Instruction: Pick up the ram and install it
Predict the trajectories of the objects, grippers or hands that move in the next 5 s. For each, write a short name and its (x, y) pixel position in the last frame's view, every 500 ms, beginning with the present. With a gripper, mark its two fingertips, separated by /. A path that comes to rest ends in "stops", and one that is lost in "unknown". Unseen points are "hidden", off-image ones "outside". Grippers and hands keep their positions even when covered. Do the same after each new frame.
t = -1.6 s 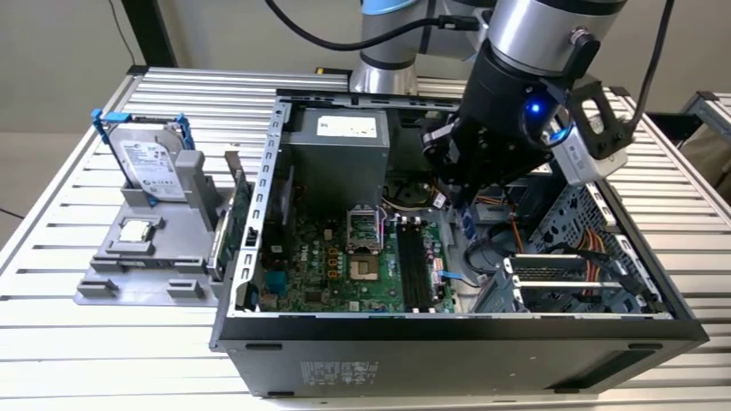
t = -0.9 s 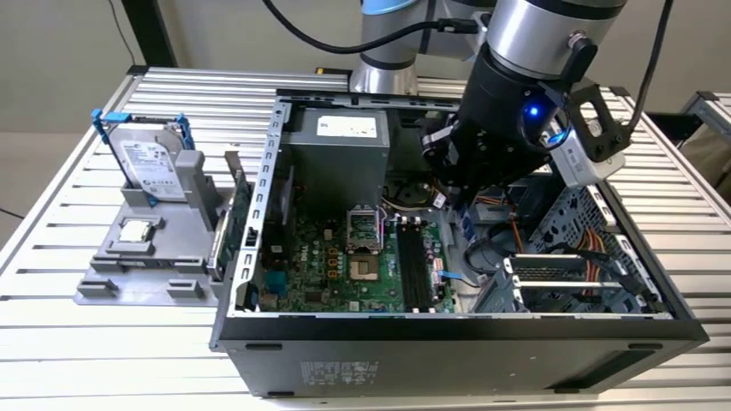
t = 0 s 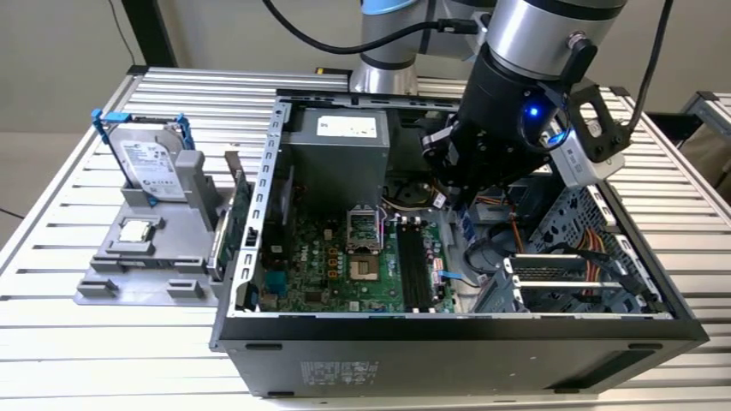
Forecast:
blue RAM stick: (458, 203) (458, 203) (455, 204) (450, 204) (448, 206) (445, 208) (445, 209) (444, 210) (443, 211) (442, 214) (441, 217)
gripper: (459, 205)/(459, 205) (459, 205)/(459, 205) (456, 206)/(456, 206) (450, 206)/(450, 206) (447, 207)/(447, 207) (446, 209)/(446, 209) (446, 210)/(446, 210) (445, 211)/(445, 211) (444, 212)/(444, 212) (443, 216)/(443, 216) (442, 219)/(442, 219)

